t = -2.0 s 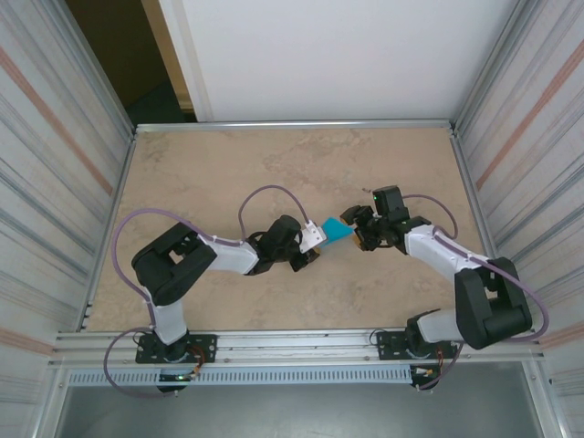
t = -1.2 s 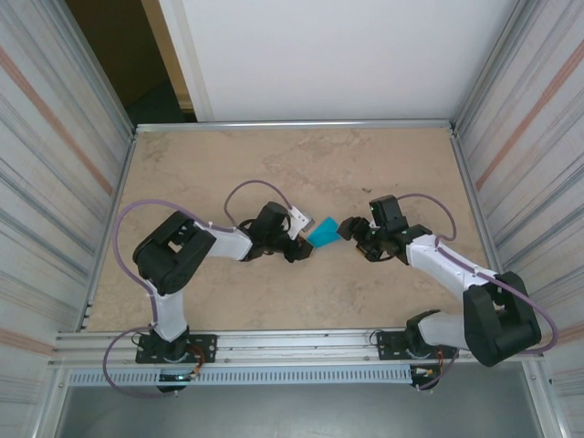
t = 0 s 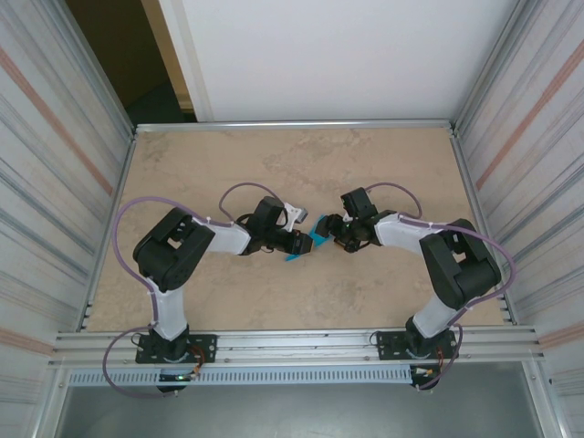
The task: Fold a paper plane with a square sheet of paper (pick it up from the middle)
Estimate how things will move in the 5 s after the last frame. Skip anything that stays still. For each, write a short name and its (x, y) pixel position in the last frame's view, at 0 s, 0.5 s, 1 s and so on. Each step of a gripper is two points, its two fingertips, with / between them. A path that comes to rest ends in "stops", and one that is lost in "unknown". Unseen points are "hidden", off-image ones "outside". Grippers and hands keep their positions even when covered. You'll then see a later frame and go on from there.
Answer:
robot's left gripper: (309, 246)/(314, 247) (304, 249)/(311, 251) (301, 245)/(306, 246) (300, 248)/(305, 249) (300, 251)/(303, 252) (299, 255)/(301, 255) (296, 253)/(298, 254) (305, 254)/(306, 256) stops

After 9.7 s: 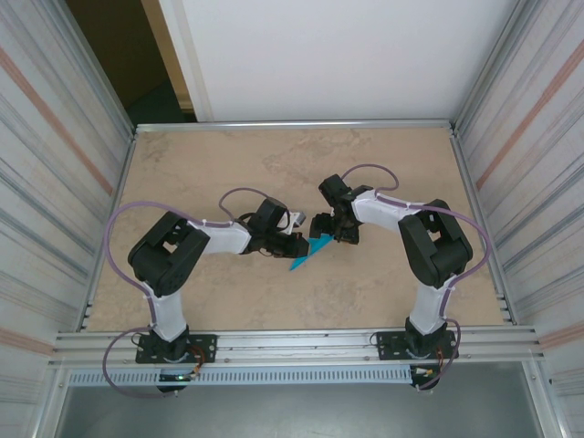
robot's right gripper: (318, 238)/(343, 242) (318, 239)/(343, 242) (319, 235)/(344, 240) (318, 235)/(326, 237) (311, 238)/(314, 238) (317, 238)/(319, 238) (319, 239)/(320, 240) (319, 239)/(319, 239) (340, 227)/(340, 228) (344, 214)/(345, 214) (321, 239)/(322, 239)

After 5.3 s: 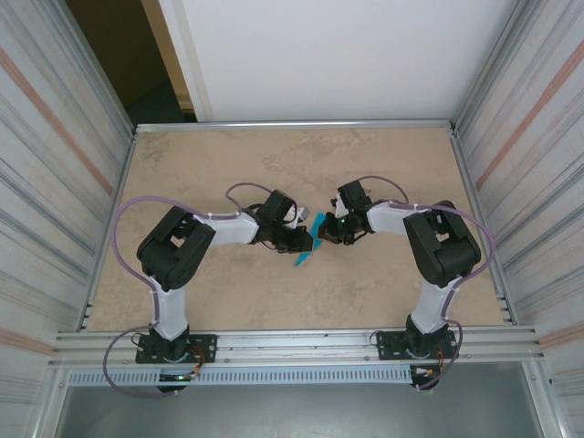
robot's left gripper: (311, 250)/(313, 250) (312, 253)/(314, 253) (310, 254)/(311, 254) (295, 266)/(296, 266) (309, 240)/(309, 240) (311, 248)/(311, 248) (286, 270)/(288, 270) (252, 235)/(273, 231) (237, 234)/(263, 228) stops
robot's right gripper: (319, 237)/(320, 237) (317, 235)/(318, 236) (317, 235)/(317, 235) (317, 235)/(317, 235) (316, 235)/(317, 235) (317, 235)/(317, 235) (314, 235)/(316, 235) (317, 219)/(336, 223) (311, 226)/(332, 233) (323, 235)/(333, 239) (330, 234)/(330, 234)

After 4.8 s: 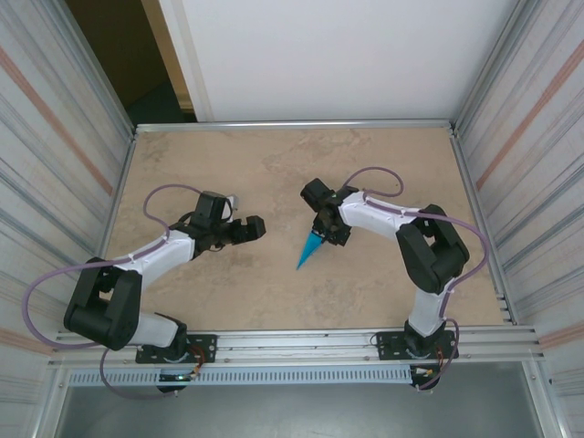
blue folded paper: (314, 241) (315, 241) (298, 240) (284, 239) (287, 238) (290, 236) (293, 235) (288, 240) stops
robot's left gripper: (237, 235)/(263, 229) (228, 232)/(252, 222) (224, 234)/(245, 221) (237, 242)/(254, 232) (268, 240)/(277, 235) (278, 235)/(279, 235) stops
robot's right gripper: (327, 235)/(331, 237) (320, 226)/(320, 226) (287, 219)/(287, 219) (299, 232)/(299, 232) (301, 233)/(301, 233) (303, 234)/(303, 234) (312, 233)/(312, 233) (303, 233)/(316, 235) (287, 245)/(304, 245) (278, 249)/(292, 248) (284, 251)/(293, 251)

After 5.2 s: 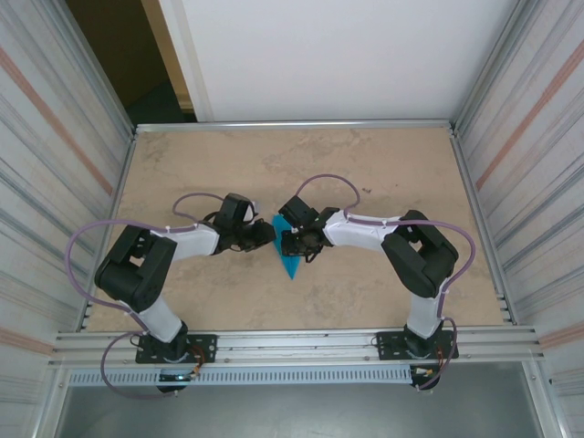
blue folded paper: (288, 242) (293, 242) (292, 241) (295, 230) (307, 206) (312, 196) (310, 192) stops
robot's left gripper: (272, 238)/(276, 236) (240, 231)/(256, 223) (227, 240)/(251, 229) (220, 241)/(247, 230) (223, 243)/(249, 233) (224, 244)/(250, 235) (225, 244)/(251, 234) (226, 233)/(253, 224) (194, 207)/(221, 196) (160, 223)/(192, 214) (176, 209)/(207, 209)
robot's right gripper: (286, 250)/(292, 250) (293, 247)/(297, 247) (293, 250)/(298, 250) (300, 228)/(301, 228) (315, 205)/(317, 204) (312, 204)/(319, 204) (309, 200)/(318, 200) (308, 198)/(320, 198) (345, 172)/(373, 175) (422, 205)/(452, 221) (404, 204)/(435, 212)

